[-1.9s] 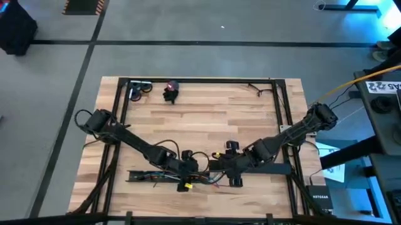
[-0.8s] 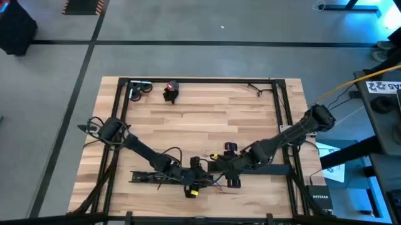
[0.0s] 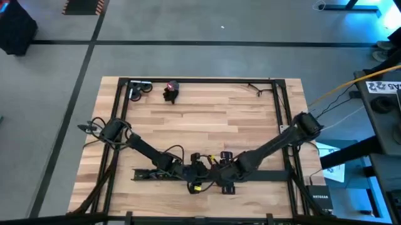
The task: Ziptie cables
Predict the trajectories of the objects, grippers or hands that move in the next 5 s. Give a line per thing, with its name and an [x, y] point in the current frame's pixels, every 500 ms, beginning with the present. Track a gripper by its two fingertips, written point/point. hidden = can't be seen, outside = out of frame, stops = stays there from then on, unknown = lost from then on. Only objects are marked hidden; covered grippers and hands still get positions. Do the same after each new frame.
long black cable tray: [211, 176] [209, 176] [208, 177] [206, 177] [204, 177] [201, 177] stops
left gripper: [204, 176]/[204, 173] [204, 176]/[204, 173] [203, 175]/[203, 172] [201, 175]/[201, 172] [199, 175]/[199, 171] [196, 174]/[196, 171] [194, 176]/[194, 172] [192, 177]/[192, 173] [191, 178]/[191, 175] [190, 178]/[190, 174] [184, 176]/[185, 172]
right gripper: [219, 178]/[218, 172] [217, 178]/[217, 172] [216, 179]/[216, 173] [214, 179]/[214, 173] [211, 179]/[211, 173] [209, 179]/[209, 173] [208, 179]/[208, 174] [207, 180]/[207, 175] [206, 181]/[206, 175] stops

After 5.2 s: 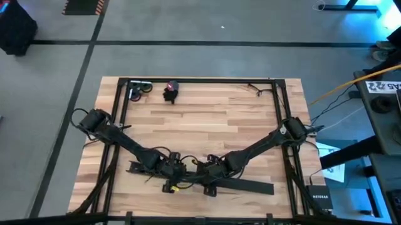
black zip tie: [155, 174] [157, 181] [165, 178] [160, 177] [155, 191] [157, 190] [155, 176] [148, 179] [152, 181] [156, 182] [158, 185]
bundle of coloured cables: [187, 178] [187, 179] [189, 180] [189, 178] [189, 178] [191, 181] [190, 179] [191, 179] [192, 180] stops
left gripper: [179, 176]/[179, 172] [181, 178]/[182, 174] [186, 179]/[187, 175] [176, 174]/[177, 170] [175, 175]/[175, 171] [177, 177]/[177, 174] [174, 173]/[175, 169] [170, 175]/[170, 171] [172, 176]/[172, 172] [174, 177]/[174, 174] [175, 178]/[176, 174]
right gripper: [204, 180]/[204, 174] [202, 181]/[203, 176] [199, 181]/[200, 176] [200, 179]/[200, 173] [199, 179]/[200, 174] [196, 181]/[197, 176] [195, 179]/[195, 173] [196, 179]/[197, 173] [195, 180]/[196, 174] stops

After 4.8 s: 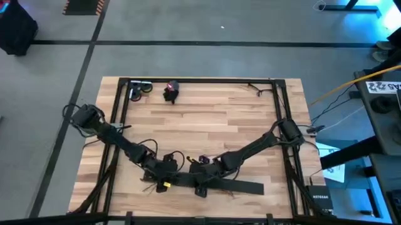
black zip tie: [158, 182] [159, 188] [159, 191] [160, 191] [162, 191] [161, 191] [159, 190] [160, 190] [160, 192] [159, 193] [159, 195]

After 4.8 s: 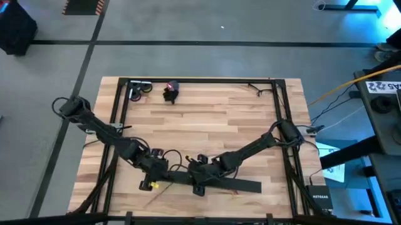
black zip tie: [159, 194] [159, 195] [159, 191] [159, 183] [163, 179] [163, 180] [163, 186] [162, 191] [162, 192] [161, 194] [160, 195]

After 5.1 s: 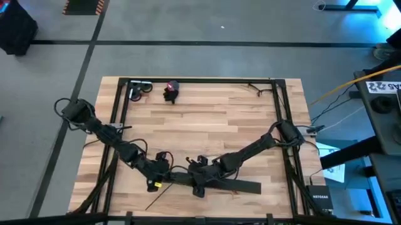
black zip tie: [160, 196] [158, 194] [158, 194] [159, 196] [161, 191] [160, 187] [158, 188] [158, 189] [156, 190] [156, 186] [157, 185]

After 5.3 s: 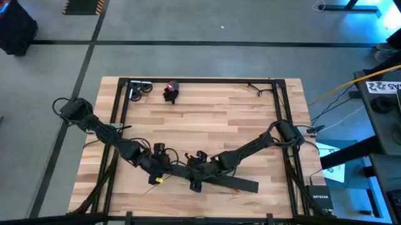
long black cable tray: [200, 177] [200, 177] [200, 178] [196, 176] [195, 175] [195, 174] [193, 174] [190, 176] stops
black zip tie: [157, 185] [159, 184] [163, 184] [166, 184] [162, 176] [160, 175] [158, 176] [156, 180] [154, 179] stops
left gripper: [169, 173]/[170, 167] [169, 174]/[170, 170] [169, 175]/[170, 172] [169, 175]/[170, 172] [167, 173]/[167, 170] [162, 173]/[163, 169] [161, 173]/[162, 170] [161, 175]/[162, 172] stops
right gripper: [189, 177]/[190, 171] [189, 177]/[190, 172] [188, 178]/[189, 173] [184, 178]/[185, 172] [184, 175]/[184, 170] [183, 175]/[184, 169] [181, 176]/[182, 170] [178, 177]/[178, 171] [175, 176]/[176, 171] stops

